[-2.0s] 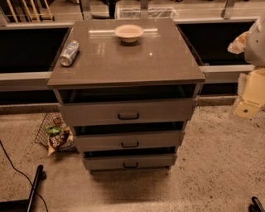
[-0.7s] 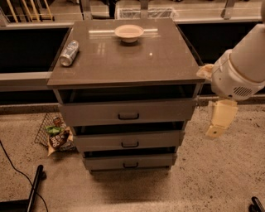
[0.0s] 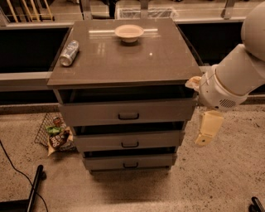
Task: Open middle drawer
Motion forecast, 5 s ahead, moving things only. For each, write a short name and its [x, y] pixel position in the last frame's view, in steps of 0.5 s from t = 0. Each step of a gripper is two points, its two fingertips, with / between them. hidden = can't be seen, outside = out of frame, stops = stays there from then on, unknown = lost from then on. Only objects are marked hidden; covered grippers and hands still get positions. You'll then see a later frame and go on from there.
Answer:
robot gripper: [186, 85]/[197, 144] [172, 97]/[182, 153] [159, 112]/[165, 164] [153, 118]/[159, 168] [153, 124]/[159, 172] [154, 130]/[160, 173] [154, 130]/[160, 168] [153, 131]/[160, 169] [153, 131]/[160, 168] [153, 130]/[160, 166] [151, 129]/[158, 164]

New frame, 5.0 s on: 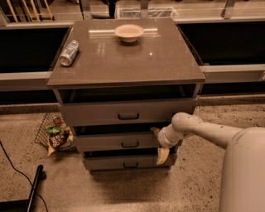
gray drawer with black handle: [129, 137] [129, 137] [129, 139] [129, 141] [129, 142] [129, 144] stops
robot gripper: [151, 129]/[158, 164] [148, 129]/[155, 163] [147, 131]/[153, 159] [146, 134]/[150, 155] [145, 137]/[147, 150] [146, 140]/[148, 152] [146, 142]/[148, 154] [146, 139]/[151, 161] [146, 137]/[155, 167] [147, 139]/[155, 173] [148, 141]/[156, 179]

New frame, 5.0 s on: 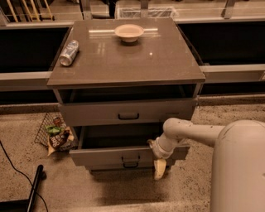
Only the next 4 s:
gray drawer with black handle: [129, 146] [129, 149] [129, 152] [129, 155] [130, 158] stops
robot gripper: [148, 141]/[156, 179] [147, 149]/[153, 173] [147, 156]/[149, 168] [147, 161]/[149, 174] [147, 166]/[149, 180] [147, 167]/[149, 180] [147, 167]/[149, 181] [146, 168]/[149, 183] [145, 170]/[150, 189]

